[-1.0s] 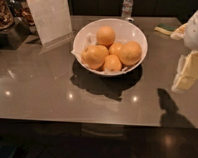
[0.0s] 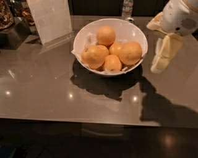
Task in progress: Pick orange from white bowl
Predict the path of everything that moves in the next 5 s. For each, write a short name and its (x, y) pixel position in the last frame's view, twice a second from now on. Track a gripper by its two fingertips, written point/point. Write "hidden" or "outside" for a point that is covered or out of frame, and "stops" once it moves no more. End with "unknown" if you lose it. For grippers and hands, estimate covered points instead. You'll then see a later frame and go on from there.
large orange: (130, 53) (130, 53) (130, 53) (130, 53) (130, 53) (130, 53) (130, 53) (130, 53) (129, 52) (131, 51) (135, 48)
robot gripper with yellow fingers: (155, 71)/(148, 27) (146, 68)/(140, 27) (137, 65)/(132, 28) (130, 63)/(128, 29) (130, 64)/(130, 32) (129, 65)/(131, 35) (127, 68)/(131, 40) (126, 67)/(129, 43) (126, 64)/(128, 45) (127, 63)/(129, 43) (131, 61)/(133, 39)

